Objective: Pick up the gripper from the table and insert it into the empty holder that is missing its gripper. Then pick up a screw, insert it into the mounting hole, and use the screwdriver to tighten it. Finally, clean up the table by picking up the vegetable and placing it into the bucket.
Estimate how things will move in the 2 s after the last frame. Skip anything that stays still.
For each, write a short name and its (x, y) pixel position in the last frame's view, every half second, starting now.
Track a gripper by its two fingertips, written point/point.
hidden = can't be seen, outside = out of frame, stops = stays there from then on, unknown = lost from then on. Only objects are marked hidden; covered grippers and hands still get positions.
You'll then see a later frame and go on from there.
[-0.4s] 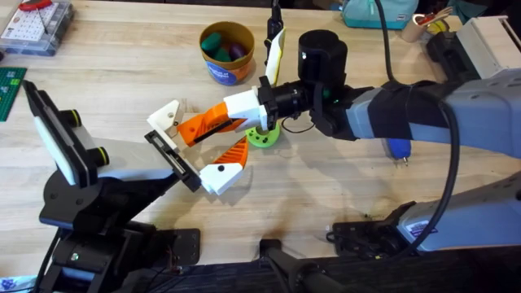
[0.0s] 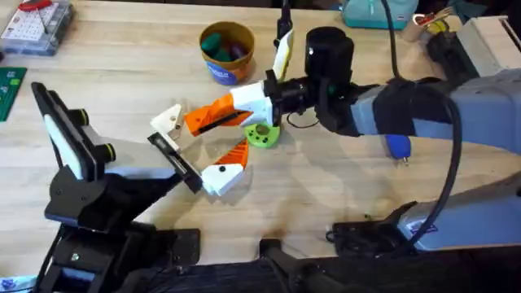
orange gripper finger: (208, 118) (206, 120) (194, 116) stops
right gripper: (195, 129)/(199, 133) (194, 132)/(198, 136) (175, 133)/(180, 137) stops

